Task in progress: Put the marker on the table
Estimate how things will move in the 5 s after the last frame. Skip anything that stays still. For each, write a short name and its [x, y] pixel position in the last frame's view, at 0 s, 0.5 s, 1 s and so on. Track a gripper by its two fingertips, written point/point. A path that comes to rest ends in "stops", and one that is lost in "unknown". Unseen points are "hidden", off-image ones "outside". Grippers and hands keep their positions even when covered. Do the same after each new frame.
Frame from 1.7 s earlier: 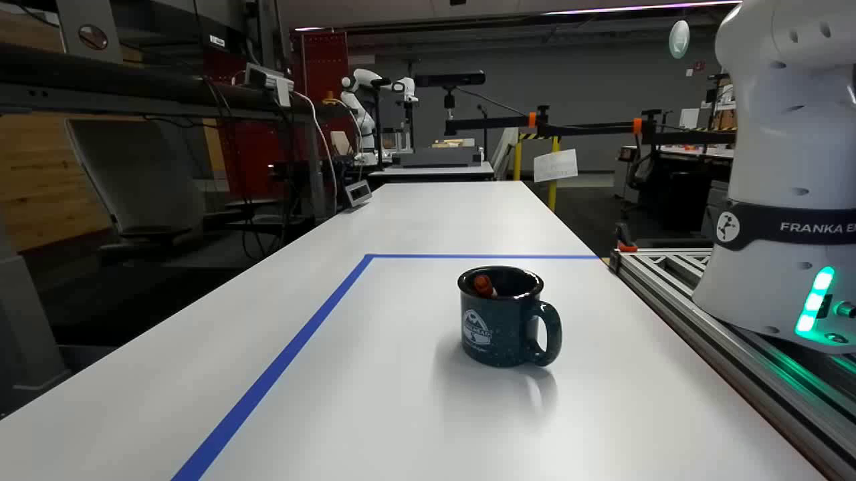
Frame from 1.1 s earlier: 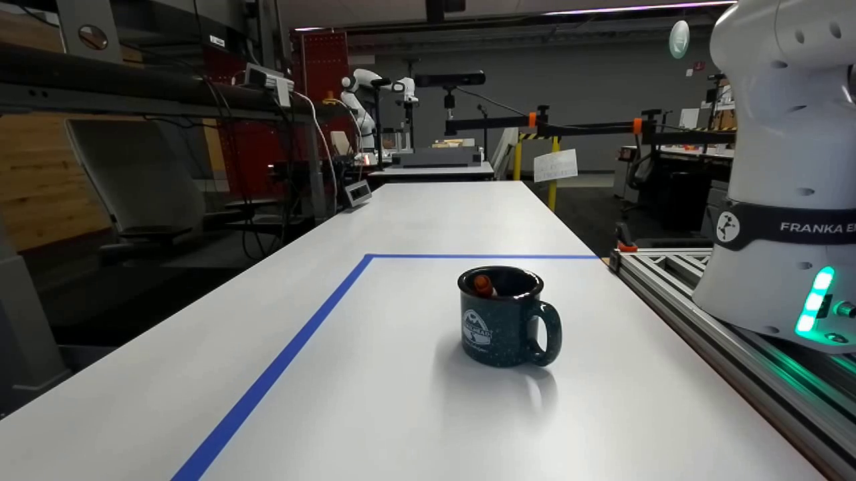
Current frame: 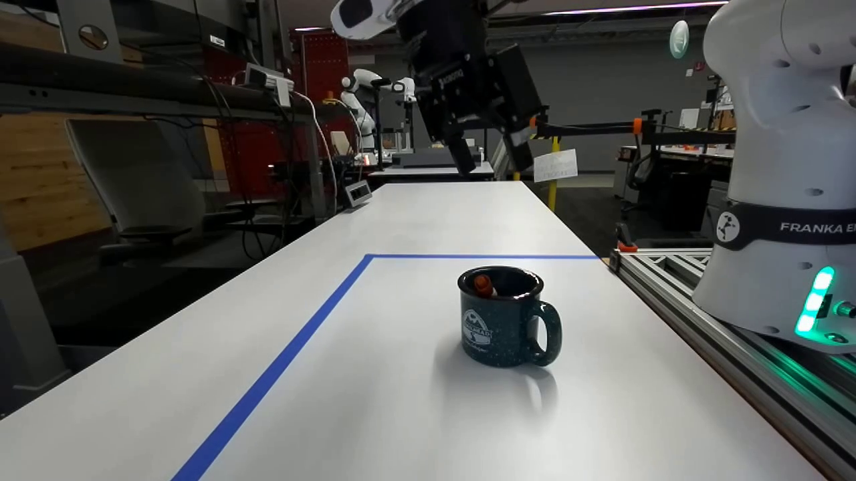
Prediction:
brown Expo marker: [498, 309] [498, 309] [498, 309] [498, 309] [498, 309] [494, 308] [488, 275] [484, 234] [496, 199] [507, 231] [493, 259]
gripper: [468, 172]/[521, 170] [466, 185]/[520, 188] [470, 231]/[531, 237] [462, 252]/[517, 267] [467, 269]/[498, 280] [469, 276]/[483, 281] [466, 271]/[477, 275] [469, 191]/[478, 195] [485, 162]/[493, 165] [496, 202]/[502, 204] [484, 237]/[491, 239]

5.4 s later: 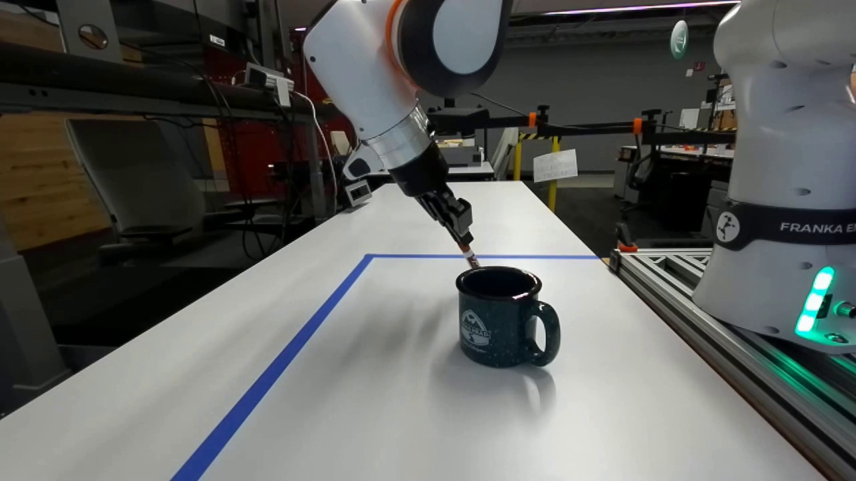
brown Expo marker: [475, 263] [451, 272] [435, 281] [430, 287] [424, 293] stops
gripper: [459, 238]/[466, 241] [427, 255]/[432, 260] [408, 269]/[413, 274] [403, 281]/[407, 287] [399, 280]/[410, 294] [399, 280]/[410, 294] [399, 280]/[410, 294] [399, 280]/[410, 294] [395, 273]/[412, 296] [388, 262]/[407, 292] [379, 250]/[394, 280]

